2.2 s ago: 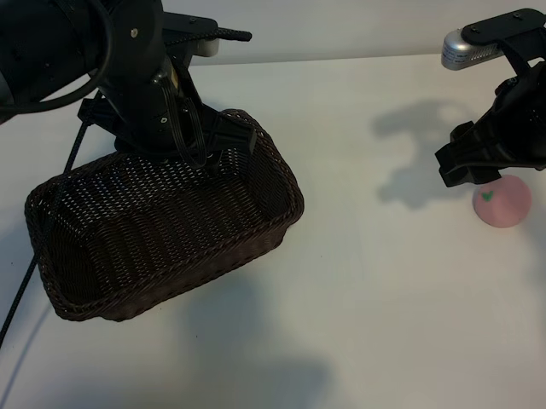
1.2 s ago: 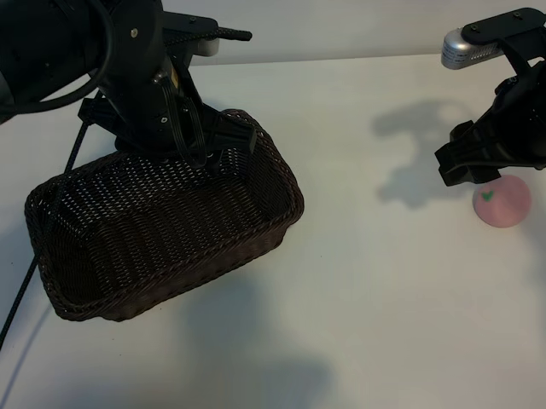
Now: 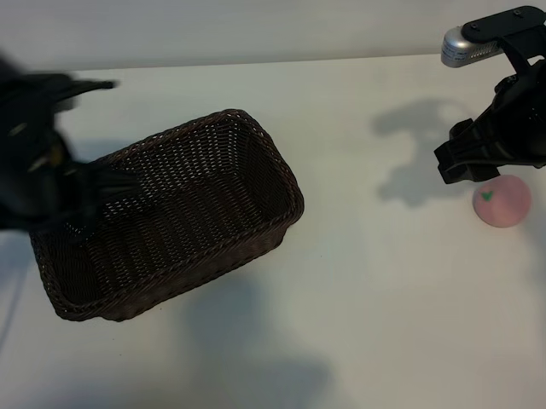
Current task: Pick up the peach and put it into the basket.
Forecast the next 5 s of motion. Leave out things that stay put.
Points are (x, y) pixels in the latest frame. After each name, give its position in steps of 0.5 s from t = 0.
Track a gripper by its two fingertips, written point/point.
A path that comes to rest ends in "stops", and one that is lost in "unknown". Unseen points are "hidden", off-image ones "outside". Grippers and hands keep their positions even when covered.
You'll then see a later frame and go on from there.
dark brown wicker basket: (164, 215) (164, 215) (164, 215) (164, 215) (164, 215) (164, 215) (164, 214) (166, 213) (169, 212) (174, 209) (181, 199)
robot's left gripper: (37, 221)/(88, 217) outside/(39, 245) (12, 268)/(56, 248) (15, 268)/(58, 249) (35, 268)/(76, 251) (48, 271)/(88, 256) (54, 276)/(93, 263) (56, 274)/(95, 260) (64, 274)/(91, 264) (67, 274)/(93, 264) (85, 253)/(99, 247)

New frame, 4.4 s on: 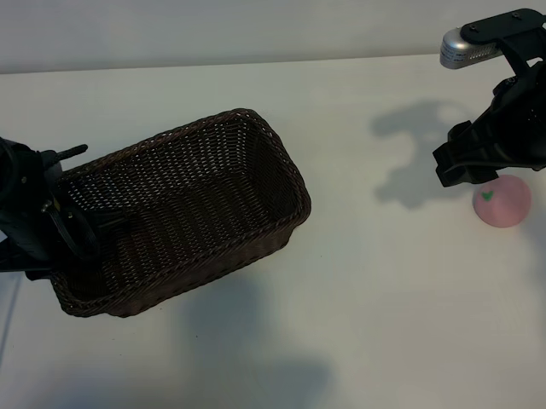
dark brown wicker basket: (172, 211) (180, 201) (187, 190) (194, 166) (208, 137) (264, 132) (291, 139) (292, 151) (295, 154) stops
robot's left gripper: (65, 274)/(91, 264) (85, 260)/(102, 253) (77, 238)/(88, 233) (93, 217)/(103, 212) (98, 152)/(108, 148) (169, 142)/(180, 139) (196, 151)/(206, 149) (199, 162)/(208, 159) (201, 168)/(213, 165) (163, 156)/(208, 147) (132, 110)/(180, 104)

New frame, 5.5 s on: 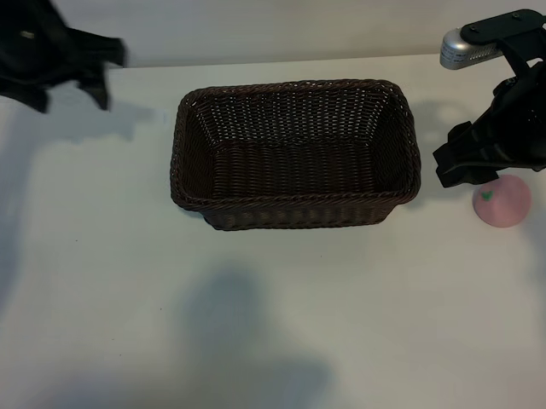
robot's left gripper: (52, 101)/(104, 99) outside outside outside outside outside outside outside outside stops
robot's right gripper: (444, 180)/(486, 166) (444, 180)/(487, 166) (444, 181)/(487, 167) (445, 181)/(487, 167) (445, 181)/(487, 167) (445, 181)/(487, 167) (445, 181)/(487, 167) (479, 165)/(527, 150) (496, 167)/(543, 157) (480, 191)/(523, 183) (487, 195)/(526, 191)

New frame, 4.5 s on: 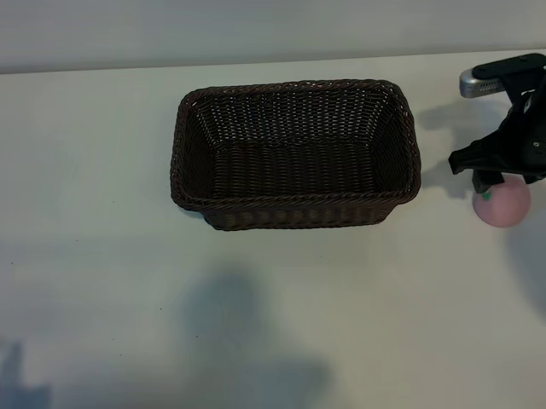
pink peach with green leaf: (502, 201) (505, 204) (509, 191) (519, 133) (520, 105) (463, 114) (380, 131) (338, 142) (315, 150) (302, 172) (299, 167)
robot's right gripper: (480, 192)/(523, 184) (486, 196)/(526, 192) (500, 210)/(506, 209) (514, 153)/(520, 152) (528, 98)/(534, 98) (453, 112)/(458, 111) (359, 129)/(364, 127) (334, 139)/(339, 137) (308, 145)/(319, 141) (291, 153)/(328, 137) (379, 102)/(417, 86)

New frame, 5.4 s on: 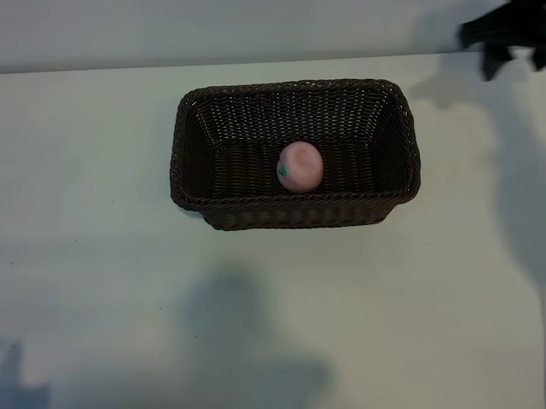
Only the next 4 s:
robot's right gripper: (491, 79)/(535, 71) outside outside outside outside outside outside outside outside

